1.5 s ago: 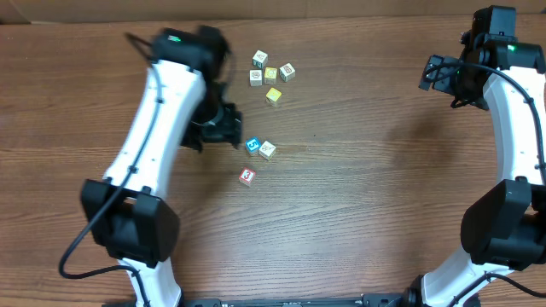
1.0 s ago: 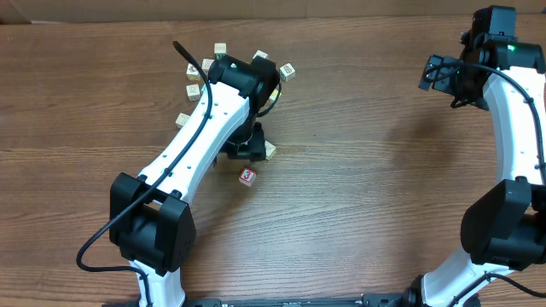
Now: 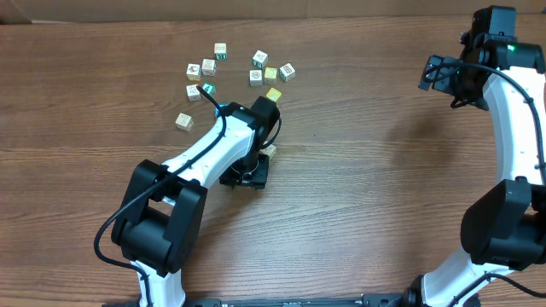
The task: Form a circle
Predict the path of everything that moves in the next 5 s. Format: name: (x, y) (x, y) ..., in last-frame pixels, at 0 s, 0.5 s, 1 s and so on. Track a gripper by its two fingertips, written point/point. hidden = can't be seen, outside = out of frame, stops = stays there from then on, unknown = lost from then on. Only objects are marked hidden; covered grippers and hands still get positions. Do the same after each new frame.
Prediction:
left gripper: (237, 177)/(255, 180) (238, 175)/(255, 177) (238, 172)/(254, 175) (238, 170)/(254, 173) (238, 168)/(254, 170) (237, 167)/(253, 170) (237, 166)/(253, 169) stops

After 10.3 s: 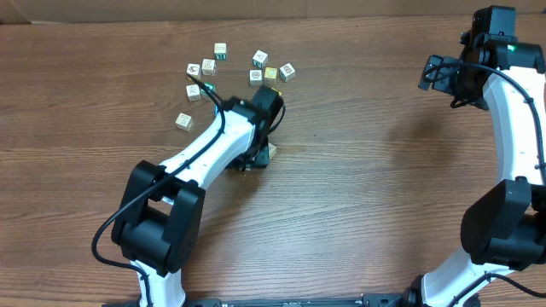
left gripper: (235, 159)/(255, 162) (233, 99)/(254, 101) (219, 96)/(240, 98) (212, 103)/(233, 105) (212, 109)/(232, 111) (213, 110)/(231, 112) (214, 111)/(229, 113) (214, 111)/(229, 113) (214, 111)/(229, 113) (226, 120)/(241, 123) (237, 129)/(252, 133)

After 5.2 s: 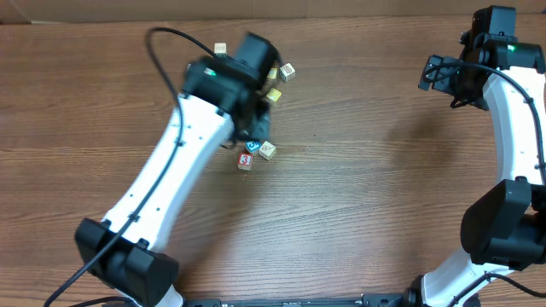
left gripper: (241, 133)/(256, 137) (265, 178)/(279, 184) (266, 187)/(279, 194) (263, 183)/(276, 190) (262, 191)/(276, 198) (263, 196)/(277, 203) (262, 195)/(276, 202) (261, 194)/(275, 201) (260, 193)/(273, 200) (260, 194)/(274, 200) (253, 171)/(267, 176)

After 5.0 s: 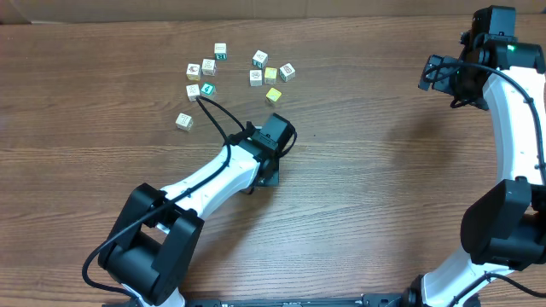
left gripper: (253, 171)/(267, 176) (253, 169)/(268, 172) (253, 168)/(268, 172) (252, 168)/(269, 171) (252, 167)/(271, 171) (230, 153)/(249, 157) (212, 156)/(228, 160) (215, 158)/(229, 161) (217, 157)/(229, 160) (224, 158)/(236, 161) (224, 158)/(236, 161)

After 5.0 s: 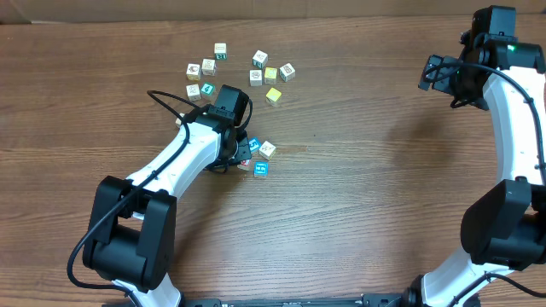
left gripper: (224, 158)/(236, 161) (224, 159)/(236, 163) (224, 160)/(236, 164) (224, 161)/(236, 165) (235, 161)/(247, 165) (246, 162)/(259, 166) (257, 162)/(270, 166) (271, 181)/(283, 185) (270, 183)/(282, 188) (268, 180)/(280, 186) (267, 178)/(279, 183)

